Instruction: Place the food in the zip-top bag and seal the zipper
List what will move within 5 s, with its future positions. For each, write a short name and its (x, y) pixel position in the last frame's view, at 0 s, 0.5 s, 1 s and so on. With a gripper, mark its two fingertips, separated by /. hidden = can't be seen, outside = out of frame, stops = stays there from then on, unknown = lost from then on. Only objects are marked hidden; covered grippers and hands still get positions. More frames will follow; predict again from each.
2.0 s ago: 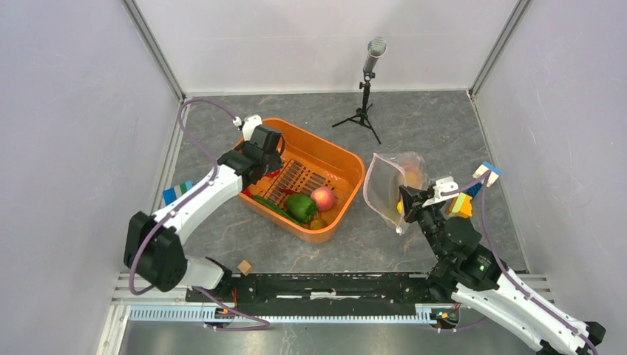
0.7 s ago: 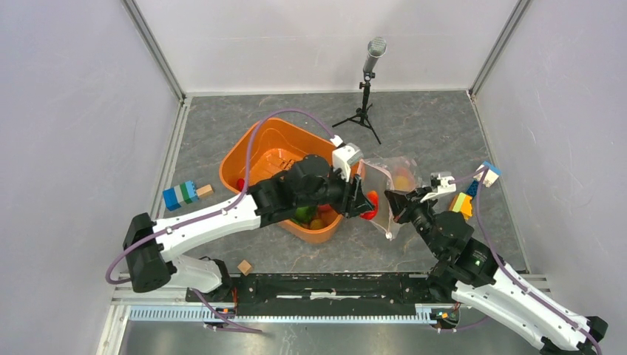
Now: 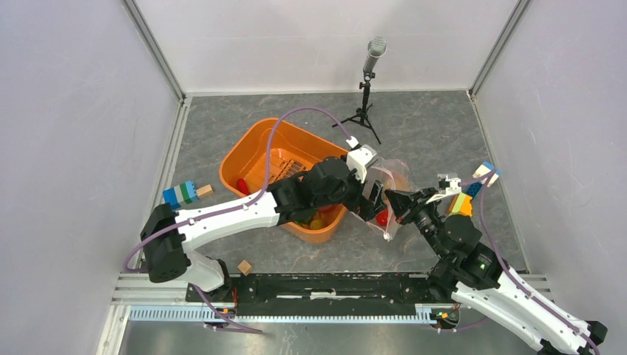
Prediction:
red tomato: (383, 217) (386, 214) (397, 208) (398, 206) (393, 206) (390, 207) (388, 210) (385, 213) (384, 213) (386, 213) hidden
pink peach: (323, 198) (323, 198) (323, 198) (323, 198) (322, 191) (321, 184) (339, 183) (363, 191) (376, 204) (380, 216) (385, 215)
orange round fruit: (392, 183) (392, 184) (403, 180) (409, 178) (407, 178) (404, 181) (400, 182) (400, 182) (396, 184) stops
yellow lemon: hidden (389, 203) (399, 197) hidden hidden (430, 202) hidden hidden hidden hidden hidden
robot's left gripper: (365, 187)/(386, 205) (313, 165)/(340, 178) (293, 177)/(318, 184) (309, 191)/(330, 202) (315, 188)/(330, 195) (311, 177)/(327, 184) (333, 181)/(346, 189) (362, 184)/(375, 196) (362, 194)/(377, 207) (360, 186)/(379, 205) (295, 167)/(320, 178)
robot's right gripper: (386, 190)/(386, 190) (391, 189)/(391, 189) (405, 184)/(405, 184) (400, 183)/(400, 183) (396, 182)/(396, 182) (386, 191)/(386, 191) (384, 191)/(384, 191) (385, 192)/(385, 192) (384, 192)/(384, 192) (392, 190)/(392, 190) (392, 192)/(392, 192)

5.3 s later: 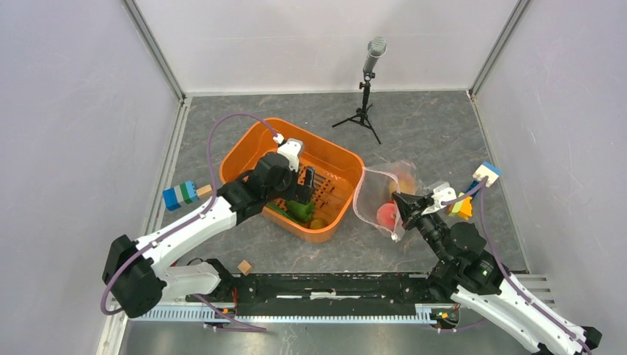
clear zip-top bag: (386, 198) (392, 195) (398, 192) (392, 194) (385, 197) (383, 199) (387, 198) (394, 197) (396, 196) (393, 195) (391, 195)
green bell pepper: (301, 207) (301, 207) (301, 207) (303, 208) (302, 206) (302, 206) (302, 206) (301, 207) (302, 204) (304, 194) (318, 178)
orange round fruit: (398, 187) (405, 183) (409, 180) (402, 182) (394, 185) (390, 185) (392, 182) stops
yellow lemon: hidden hidden (438, 194) (427, 201) hidden hidden (414, 195) (418, 192) (421, 190) hidden hidden
robot's left gripper: (288, 180)/(313, 188) (290, 182)/(312, 191) (313, 188)/(331, 199) (319, 194)/(335, 205) (320, 189)/(322, 190) (310, 183)/(325, 190) (302, 177)/(323, 185) (293, 188)/(317, 193) (287, 202)/(312, 206) (296, 192)/(308, 195) (306, 166)/(320, 168)
robot's right gripper: (393, 192)/(393, 192) (395, 192)/(395, 192) (395, 190)/(395, 190) (381, 193)/(381, 193) (377, 192)/(377, 192) (378, 194)/(378, 194) (384, 195)/(384, 195) (397, 203)/(397, 203) (401, 197)/(401, 197) (398, 196)/(398, 196) (396, 193)/(396, 193)

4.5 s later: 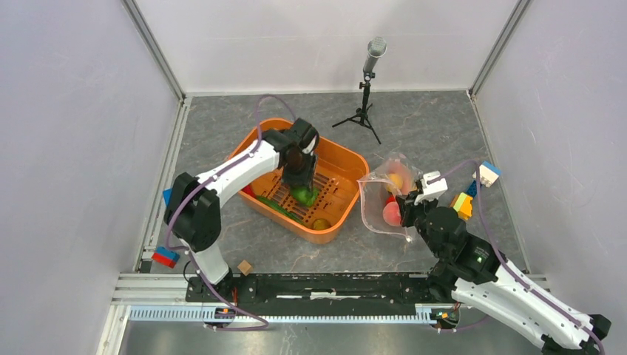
clear zip-top bag: (393, 195) (391, 194) (390, 193) (389, 193) (388, 193) (385, 189) (380, 186) stops
red tomato: (392, 202) (391, 201) (390, 200) (389, 200) hidden hidden hidden hidden hidden hidden (384, 185)
pink peach: (394, 214) (392, 212) (391, 211) (390, 210) (389, 209) (387, 205) (384, 202) (380, 201) (376, 202) hidden hidden
green bell pepper: (305, 193) (318, 179) (315, 180) (315, 182) (313, 182) (316, 167) (337, 152) (364, 157) (365, 178) (374, 195) (379, 198)
orange round fruit: (395, 182) (395, 181) (395, 179) (395, 179) (394, 178) (391, 178) (386, 179) (382, 180) (383, 181) (381, 181) (384, 172)
robot's left gripper: (298, 188)/(309, 189) (304, 167)/(323, 169) (301, 171)/(327, 171) (299, 175)/(324, 170) (302, 181)/(321, 177) (303, 164)/(324, 159) (325, 136)/(346, 134) (351, 148)/(371, 154) (353, 169)/(373, 176) (362, 164)/(386, 174) (346, 149)/(372, 158)
robot's right gripper: (397, 196)/(397, 196) (396, 193)/(396, 193) (394, 192)/(394, 192) (393, 191)/(393, 191) (389, 192)/(389, 192) (389, 187)/(389, 187) (392, 172)/(392, 172) (384, 171)/(384, 171) (387, 170)/(387, 170) stops

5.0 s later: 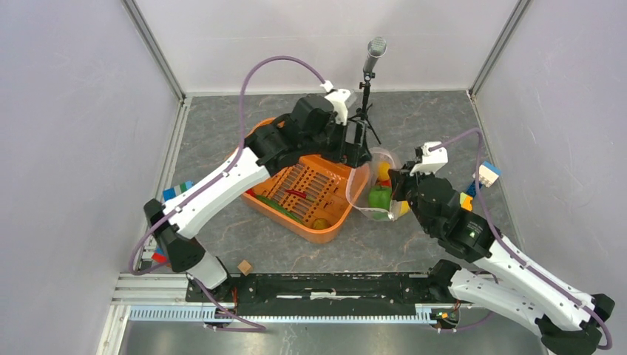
small red chili: (297, 193) (297, 193) (297, 193) (297, 193) (297, 193) (297, 193) (297, 193) (296, 191) (295, 185) (307, 169) (350, 144)
orange round fruit: (384, 172) (388, 168) (390, 163) (391, 161) (391, 161) (391, 161) (391, 161) (391, 161) (391, 161) (391, 164) (388, 169)
robot's left gripper: (343, 148)/(369, 157) (296, 174)/(324, 177) (297, 187)/(318, 184) (298, 203)/(312, 194) (295, 191)/(308, 182) (293, 194)/(302, 188) (294, 195)/(300, 191) (296, 193)/(299, 191) (290, 185)/(292, 184) (302, 162)/(304, 161) (350, 137)/(352, 137)
robot's right gripper: (391, 169)/(391, 169) (393, 183)/(393, 183) (392, 187)/(392, 187) (395, 186)/(395, 186) (394, 186)/(394, 186) (394, 186)/(394, 186) (394, 186)/(394, 186) (394, 186)/(394, 186) (395, 185)/(395, 185) (397, 181)/(397, 181) (398, 174)/(398, 174)

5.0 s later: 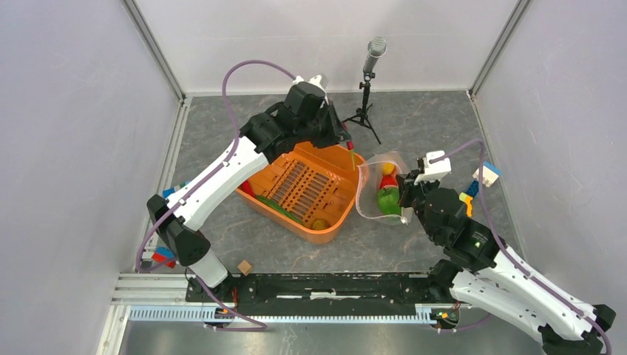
orange plastic basket: (296, 180) (296, 180) (296, 180) (296, 180) (296, 180) (297, 176) (299, 169) (300, 160) stops
small red chili: (349, 143) (373, 153) (374, 176) (370, 197) (377, 207) (379, 209) stops
long green cucumber: (280, 210) (280, 210) (280, 210) (280, 210) (280, 210) (279, 204) (278, 196) (277, 183) stops
large red chili pepper: (250, 191) hidden hidden hidden (250, 191) (251, 184) (254, 174) (261, 161) stops
small brownish round fruit: (320, 225) (320, 225) (320, 225) (320, 225) (320, 225) (316, 221) (310, 215) (303, 205) stops
robot's left gripper: (347, 139)/(349, 138) (374, 148)/(376, 149) (374, 171)/(376, 172) (353, 155)/(380, 169) (266, 164)/(296, 157) (235, 200)/(259, 181) (237, 158)/(259, 144) (241, 121)/(265, 113) (242, 106)/(270, 98) (279, 149)/(303, 140) (268, 174)/(289, 165)

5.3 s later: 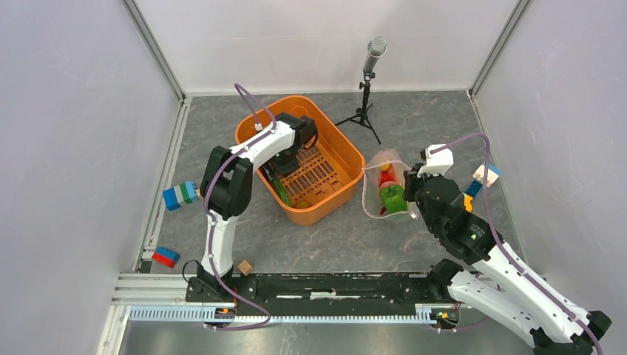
clear zip-top bag: (390, 184) (391, 184) (391, 183) (384, 189) (378, 199) (392, 199) (414, 190) (395, 198) (388, 201) stops
red tomato: (387, 177) (387, 177) (387, 177) (380, 186) (370, 198) (379, 203) (410, 184) hidden hidden hidden hidden
pink peach: (391, 186) (391, 186) (392, 184) (387, 186) (378, 196) (385, 205) (417, 186) hidden hidden hidden hidden
green bell pepper: (393, 198) (393, 198) (394, 197) (387, 202) (379, 212) (392, 217) (414, 205) (397, 216) (386, 218) (382, 217) (380, 217)
small red chili: (384, 208) (384, 208) (385, 208) (379, 214) (370, 224) hidden (407, 214) hidden hidden hidden hidden
long green cucumber: (278, 183) (282, 183) (284, 167) (300, 159) (319, 161) (310, 171) (311, 185) (322, 212) (336, 233) (344, 229) (354, 219)
orange round fruit: (385, 167) (385, 167) (385, 167) (378, 171) (367, 181) (368, 191) (413, 171) (415, 178) (414, 178) stops
yellow lemon: hidden hidden hidden hidden hidden (402, 210) (432, 201) hidden (416, 228) (411, 227) (410, 228)
robot's left gripper: (267, 183)/(282, 176) (270, 173)/(277, 171) (273, 153)/(280, 149) (289, 131)/(297, 128) (320, 156)/(326, 157) (312, 164)/(316, 168) (312, 173)/(316, 178) (328, 199)/(331, 203) (340, 225)/(345, 228) (357, 211)/(362, 214) (356, 209)/(371, 217)
robot's right gripper: (407, 171)/(407, 171) (408, 170)/(408, 170) (408, 170)/(408, 170) (399, 168)/(399, 168) (392, 179)/(392, 179) (409, 163)/(409, 163) (431, 165)/(431, 165) (380, 184)/(380, 184) (377, 190)/(377, 190) (368, 200)/(368, 200) (374, 196)/(374, 196)

